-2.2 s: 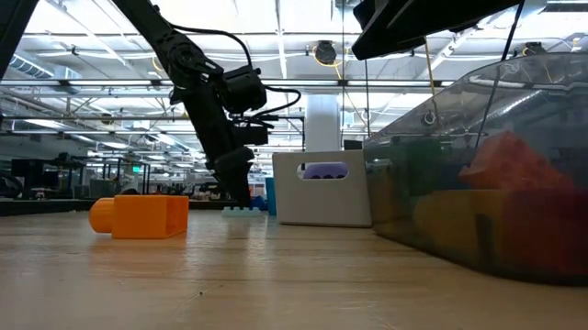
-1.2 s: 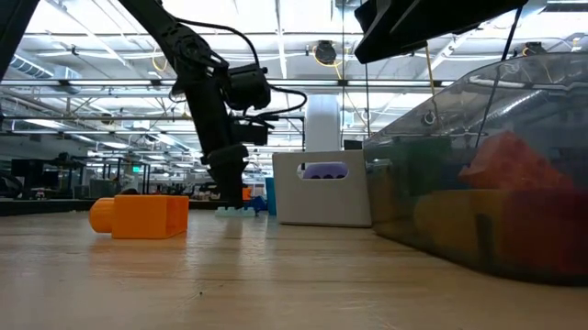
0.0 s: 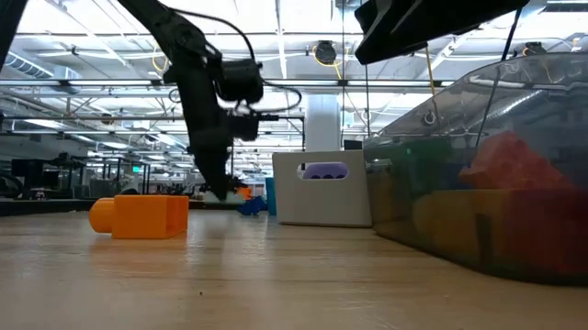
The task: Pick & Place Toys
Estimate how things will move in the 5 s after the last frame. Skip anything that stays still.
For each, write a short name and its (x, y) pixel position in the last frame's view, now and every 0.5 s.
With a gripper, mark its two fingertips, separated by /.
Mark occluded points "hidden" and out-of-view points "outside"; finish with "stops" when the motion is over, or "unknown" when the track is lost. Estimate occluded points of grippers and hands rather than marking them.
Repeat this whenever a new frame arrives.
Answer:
pale mint flat building block: (224, 196) (237, 105) (245, 57) (251, 28) (257, 19) (284, 10) (379, 23) (500, 60) (542, 82) (537, 119) (531, 168)
robot's left gripper: (222, 199)/(222, 200) (236, 115)/(234, 102) (243, 76)/(237, 54) (250, 46)/(241, 18) (261, 34)/(252, 4) (275, 43)/outside (282, 51)/(277, 8) (299, 33)/outside (330, 35)/outside (336, 34)/outside (312, 28)/outside
robot's right gripper: (395, 35)/(366, 53) (361, 33)/(339, 40) (299, 13)/(288, 8) (282, 26)/(273, 23) (279, 21)/(274, 21) (283, 18)/(281, 18) outside (507, 66)/(494, 69) (556, 105)/(538, 109) (568, 87)/(521, 99) (554, 55)/(493, 72)

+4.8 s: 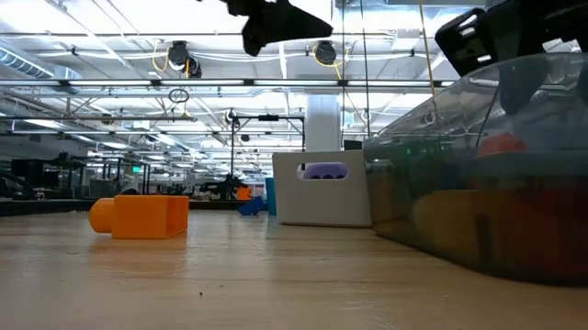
robot's left gripper: (331, 28)/outside (261, 38)/outside (99, 56)/outside outside outside outside outside outside (4, 160)/outside (123, 173)/(103, 168) (210, 177)/(204, 185)
robot's right gripper: (579, 81)/(511, 98) (530, 4)/(475, 28) outside outside outside outside outside outside outside outside outside/(380, 10)

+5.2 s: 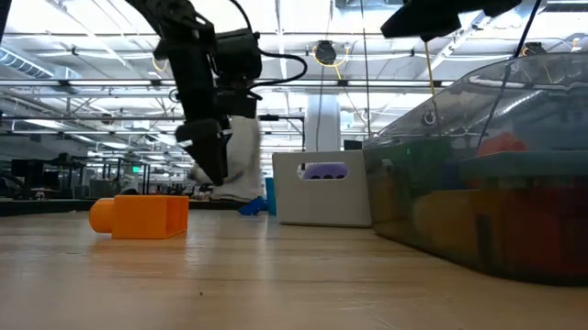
blue building block: (253, 206) (253, 206) (253, 206) (250, 188) (243, 143) (237, 100) (237, 66) (237, 33) (254, 16) (259, 3) (268, 2)
robot's left gripper: (227, 177)/(222, 185) (253, 186)/(252, 192) (259, 207)/(257, 215) (260, 207)/(260, 211) (236, 186)/(234, 184) (248, 109)/(240, 91) (247, 38)/outside (252, 57)/(244, 15) (275, 27)/outside (278, 6)/outside (289, 4)/outside
robot's right gripper: (404, 11)/(386, 28) (379, 54)/(367, 60) (362, 88)/(355, 89) (358, 93)/(351, 92) (355, 88)/(348, 87) (361, 6)/(340, 5) outside outside outside outside outside

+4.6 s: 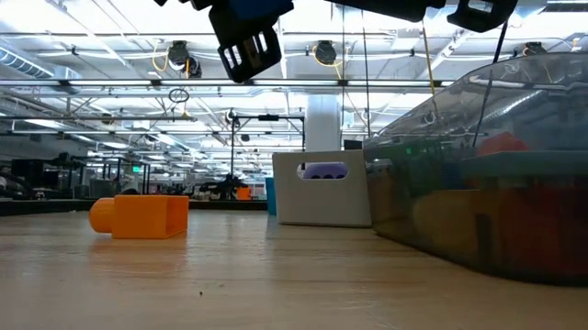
blue building block: (260, 0) (270, 2) (280, 4) (343, 17) (459, 62) (490, 106) hidden hidden hidden hidden hidden
robot's left gripper: (280, 4)/outside (290, 6)/outside (299, 11)/outside (303, 18)/outside (334, 51)/outside (338, 53)/(339, 5) (329, 59)/(328, 11) (241, 105)/(231, 63) (98, 119)/(49, 61) outside outside
robot's right gripper: outside outside outside outside (485, 54)/(462, 59) (518, 95)/(492, 101) (484, 90)/(444, 100) outside/(395, 15) (442, 14)/(401, 32) outside outside

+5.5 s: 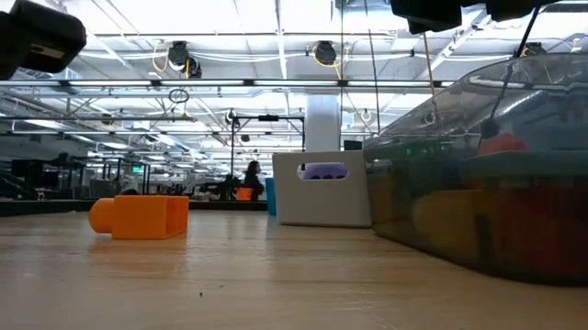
green building block: hidden hidden hidden hidden hidden (43, 183) (219, 62) (283, 51) (298, 41) (311, 32) (317, 32)
robot's left gripper: outside outside outside outside outside (28, 217)/outside (240, 76)/(220, 58) (292, 65)/(286, 50) (310, 52)/(306, 38) (318, 46)/(316, 31) (322, 43)/(323, 28)
robot's right gripper: outside/(398, 2) outside/(398, 2) outside/(398, 2) outside/(398, 2) outside/(398, 2) outside outside outside/(324, 2) outside/(318, 13) outside/(318, 11) (324, 1)/(317, 18)

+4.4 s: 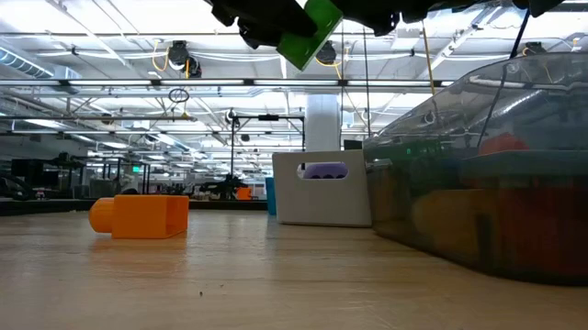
green building block: (310, 32) (316, 32) (322, 34) (327, 42) (333, 50) (375, 37) (457, 34) (557, 44) (581, 105) hidden hidden
robot's left gripper: (317, 45)/(316, 29) (319, 48)/(318, 33) (323, 41)/(324, 28) (323, 39)/(323, 33) (323, 41)/(324, 32) (322, 44)/(324, 23) (319, 49)/(325, 19) (317, 52)/(326, 19) (317, 53)/(326, 19) (310, 58)/(316, 23) (215, 112)/(218, 83)
robot's right gripper: outside/(318, 10) outside/(317, 14) (322, 3)/(315, 24) (319, 21)/(318, 28) (323, 24)/(322, 27) (351, 21)/(350, 24) outside outside outside outside/(539, 34) outside

